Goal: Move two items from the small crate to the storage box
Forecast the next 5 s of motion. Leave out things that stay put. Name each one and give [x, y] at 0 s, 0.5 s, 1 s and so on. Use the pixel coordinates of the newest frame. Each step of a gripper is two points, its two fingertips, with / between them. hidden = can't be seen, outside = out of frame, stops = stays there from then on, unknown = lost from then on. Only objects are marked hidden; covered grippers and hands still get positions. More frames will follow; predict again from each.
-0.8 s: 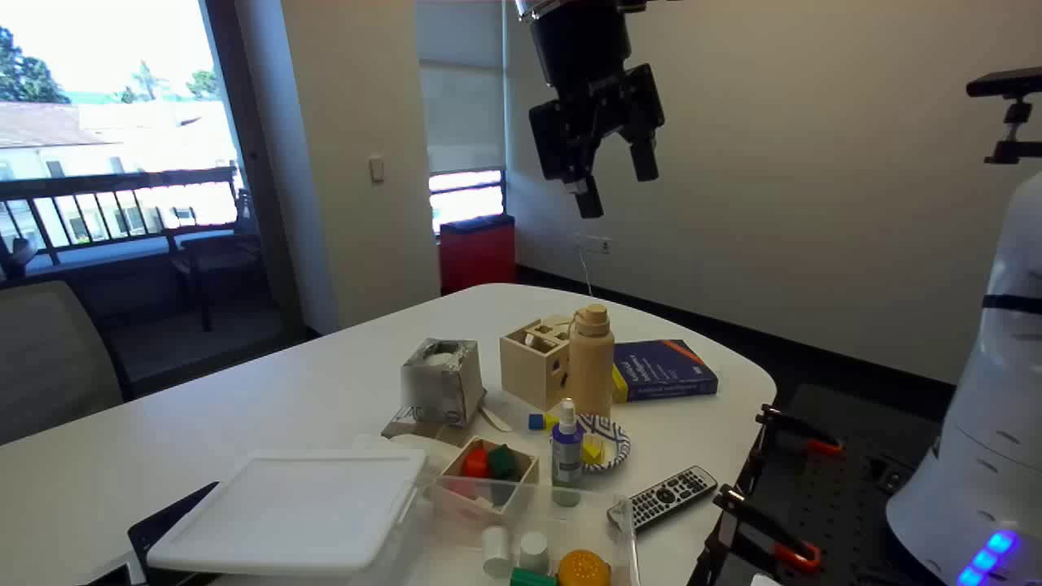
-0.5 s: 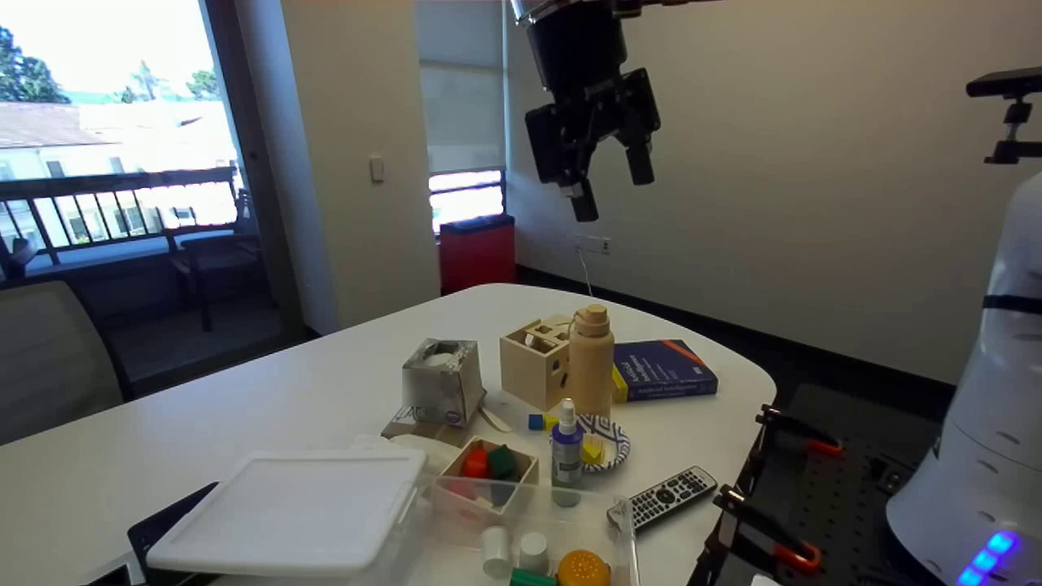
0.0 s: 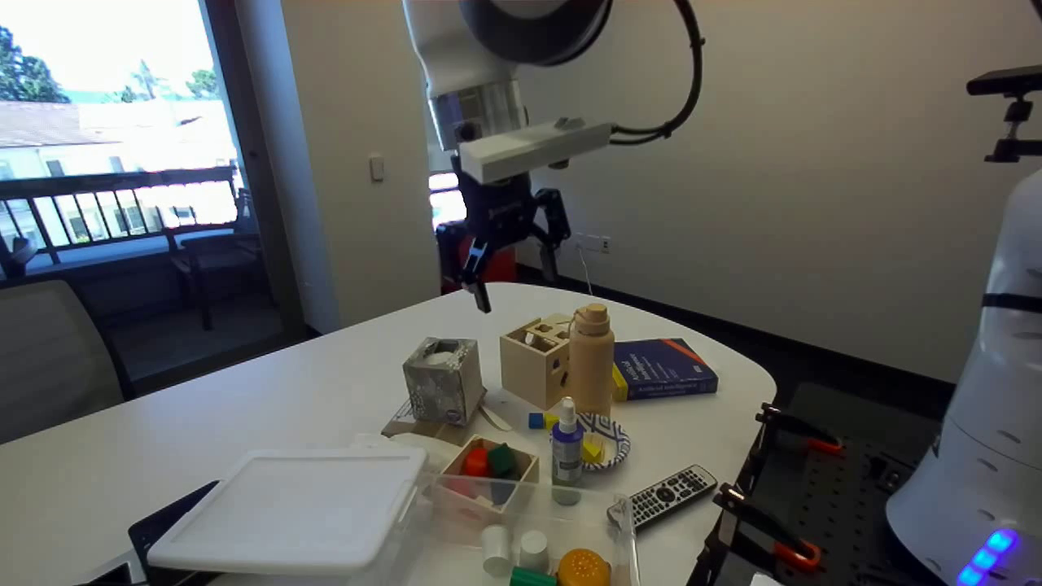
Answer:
red toy strawberry: [477, 464] [477, 464] [477, 464] [477, 464] [477, 464] [477, 464] [470, 466] [465, 467] [456, 460] [453, 437] [461, 453]
green cylinder block: [502, 462] [502, 462] [502, 462] [502, 462] [502, 462] [500, 462] [494, 464] [489, 464] [475, 451] [470, 424] [481, 433]
gripper: [547, 282]/[485, 309] [513, 370]/[459, 388] [518, 420]/[467, 437] [516, 429]/[467, 441] [518, 443]/[470, 454] [515, 455]/[467, 466] [504, 464]/[476, 470] [499, 463]/[477, 469] [487, 459]/[464, 464] [476, 426]/[452, 429] [495, 432]/[468, 441]

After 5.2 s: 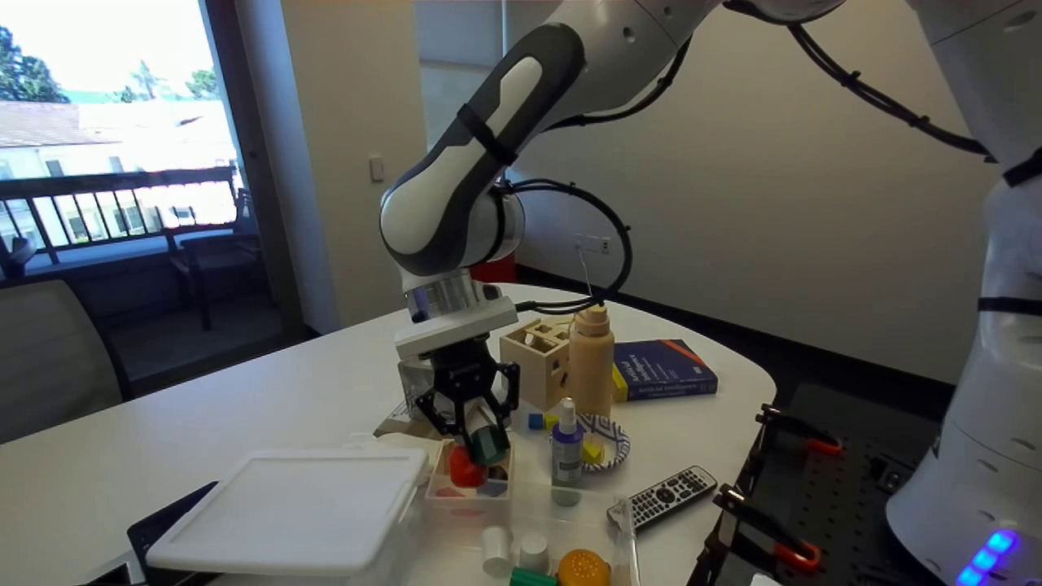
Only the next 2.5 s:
red toy strawberry: [466, 469] [480, 523] [472, 562] [463, 576] [448, 565] [446, 563]
green cylinder block: [487, 444] [500, 495] [500, 535] [515, 558] stops
gripper: [503, 447]/[474, 458] [520, 497]/[490, 512] [511, 530]/[480, 548] [509, 528]/[457, 556] [497, 496]/[430, 523] [476, 420]/[412, 430]

